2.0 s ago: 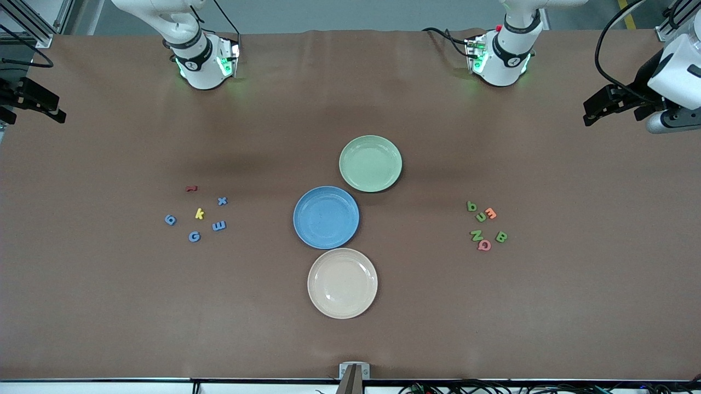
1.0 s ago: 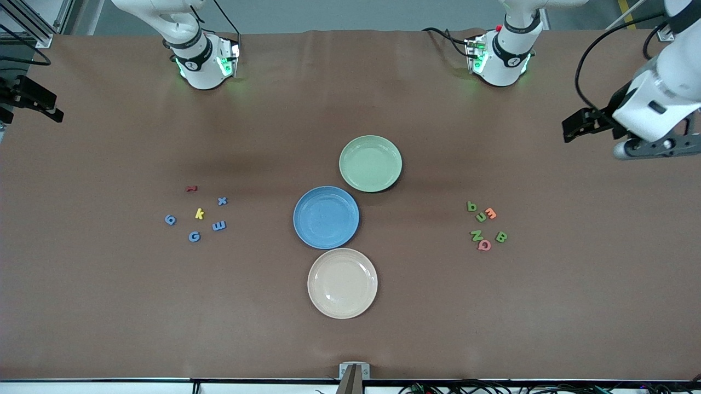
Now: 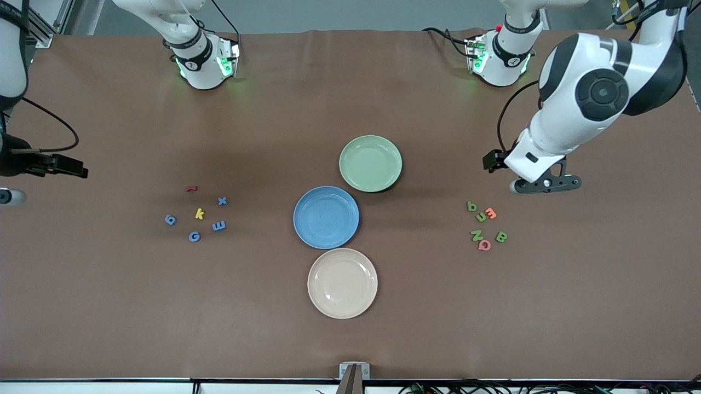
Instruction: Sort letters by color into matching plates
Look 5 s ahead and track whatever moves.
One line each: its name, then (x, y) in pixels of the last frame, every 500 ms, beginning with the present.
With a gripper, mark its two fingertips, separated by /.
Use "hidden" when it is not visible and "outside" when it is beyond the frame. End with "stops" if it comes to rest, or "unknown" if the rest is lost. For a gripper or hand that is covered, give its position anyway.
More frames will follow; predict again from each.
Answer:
robot's left gripper: (490, 170)/(527, 168) (464, 179)/(496, 172) (453, 183)/(484, 176) (459, 192)/(488, 184) (462, 201)/(488, 195) (461, 203)/(483, 198) (464, 205)/(484, 201) (460, 207)/(478, 204) (463, 209)/(479, 206) (465, 209)/(479, 206) (470, 210)/(478, 209)
robot's right gripper: (48, 174)/(87, 175) (79, 189)/(113, 190) (105, 196)/(136, 199) (130, 210)/(153, 212) (145, 222)/(166, 224) (149, 222)/(170, 224) (157, 221)/(178, 222) (159, 220)/(178, 222) (162, 219)/(178, 220) stops

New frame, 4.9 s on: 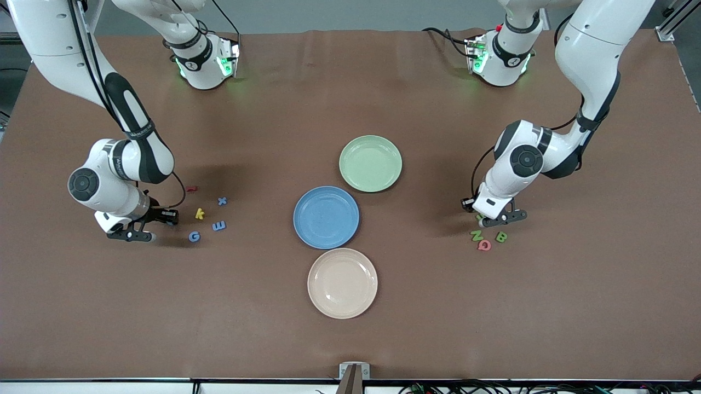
robot's left gripper: (470, 210)/(477, 209) (463, 206)/(471, 204) (430, 190)/(438, 187) (404, 175)/(411, 172) (383, 162)/(391, 158) (375, 172)/(392, 163) (412, 210)/(436, 194) (465, 235)/(488, 218) (480, 243)/(500, 234) (472, 240)/(488, 233) (468, 238)/(483, 233)
robot's right gripper: (165, 220)/(175, 221) (179, 218)/(189, 220) (251, 205)/(261, 209) (299, 196)/(309, 201) (314, 208)/(323, 213) (313, 214)/(322, 219) (308, 215)/(329, 228) (259, 226)/(286, 239) (177, 244)/(207, 249) (164, 247)/(192, 251) (178, 237)/(200, 240)

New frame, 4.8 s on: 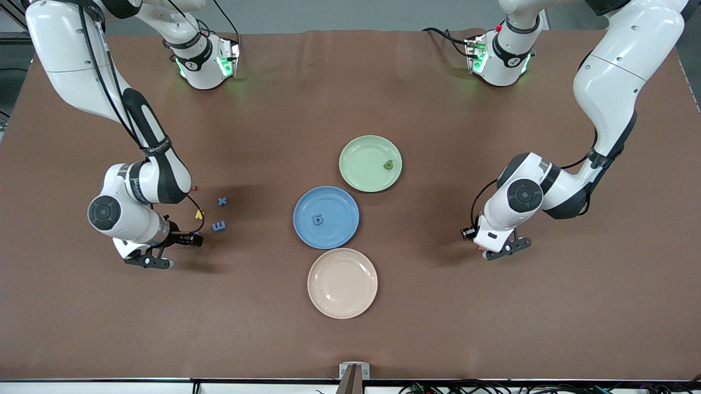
blue capital letter G: hidden hidden (194, 236) (194, 236) hidden hidden hidden hidden hidden hidden (335, 231)
robot's left gripper: (468, 238)/(484, 232) (468, 239)/(482, 234) (470, 240)/(484, 235) (470, 239)/(481, 235) (472, 240)/(482, 237) (448, 228)/(458, 224) (397, 201)/(405, 196) (377, 186)/(385, 179) (363, 169)/(371, 162) (365, 185)/(384, 167) (435, 232)/(456, 212)
robot's right gripper: (174, 241)/(199, 244) (182, 235)/(202, 238) (187, 234)/(204, 236) (190, 235)/(200, 236) (191, 232)/(202, 234) (257, 217)/(267, 221) (312, 205)/(321, 211) (329, 214)/(338, 220) (333, 224)/(342, 230) (324, 217)/(346, 233) (292, 224)/(318, 237)

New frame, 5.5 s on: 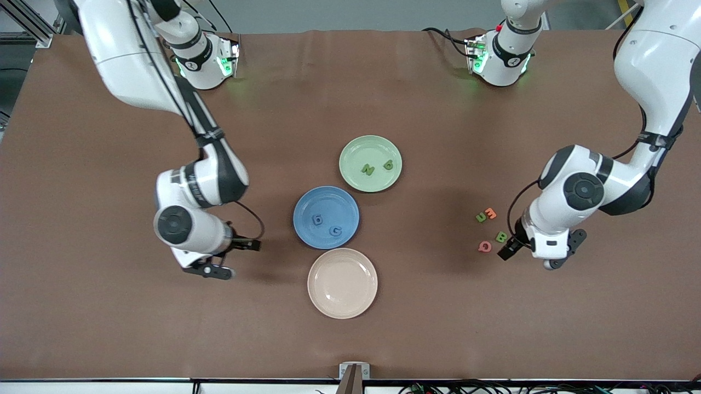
robot's left gripper: (502, 254)/(521, 233) (508, 255)/(523, 236) (505, 253)/(518, 234) (504, 251)/(516, 233) (503, 250)/(514, 232) (501, 246)/(512, 230) (500, 245)/(510, 231) stops
robot's right gripper: (226, 241)/(256, 246) (199, 234)/(227, 230) (204, 228)/(231, 220) (210, 228)/(233, 220) (206, 229)/(229, 222) (207, 228)/(228, 222) (209, 227)/(228, 222) (212, 227)/(224, 224) (216, 225)/(228, 222) (259, 216)/(271, 217) (296, 207)/(308, 210)

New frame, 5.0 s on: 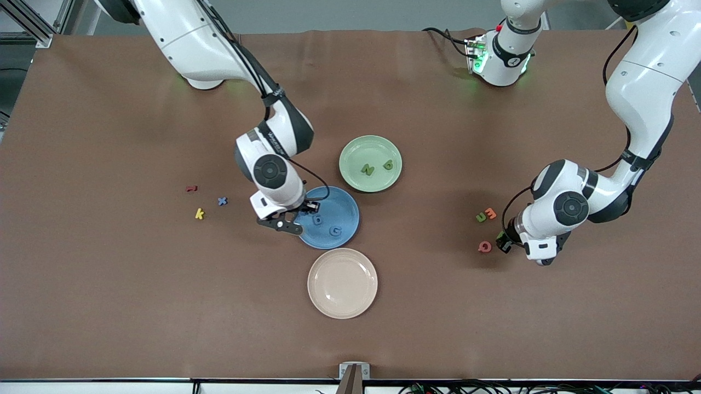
green capital letter B: (501, 236) (503, 238) (505, 240) hidden hidden hidden hidden hidden hidden hidden (372, 161)
robot's left gripper: (500, 242)/(506, 234) (503, 244)/(508, 236) (503, 247)/(508, 239) (491, 247)/(497, 239) (465, 237)/(471, 228) (418, 217)/(424, 208) (385, 195)/(391, 186) (366, 170)/(372, 162) (367, 166)/(377, 149) (384, 193)/(396, 169) (439, 229)/(455, 206)
robot's right gripper: (297, 207)/(309, 210) (318, 205)/(329, 210) (334, 206)/(345, 211) (330, 202)/(352, 213) (294, 212)/(321, 224) (249, 218)/(279, 220) (219, 216)/(247, 214) (207, 210)/(235, 206) (211, 202)/(238, 196) stops

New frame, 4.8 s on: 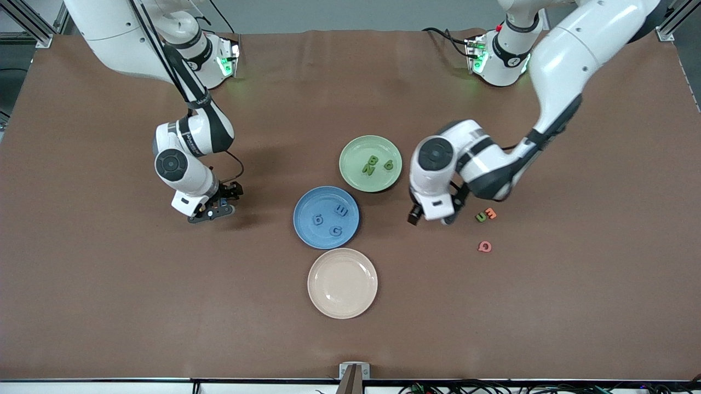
robot's left gripper: (417, 219)/(431, 194) (455, 232)/(476, 214) (465, 230)/(484, 219) (470, 232)/(486, 225) (474, 231)/(490, 224) stops
robot's right gripper: (212, 203)/(236, 197) (212, 202)/(234, 196) (215, 201)/(231, 197) (220, 200)/(227, 198) (221, 199)/(229, 198) (266, 195)/(274, 195) (306, 187)/(314, 188) (327, 194)/(335, 195) (329, 195)/(336, 197) (326, 193)/(334, 195) (318, 192)/(343, 198)

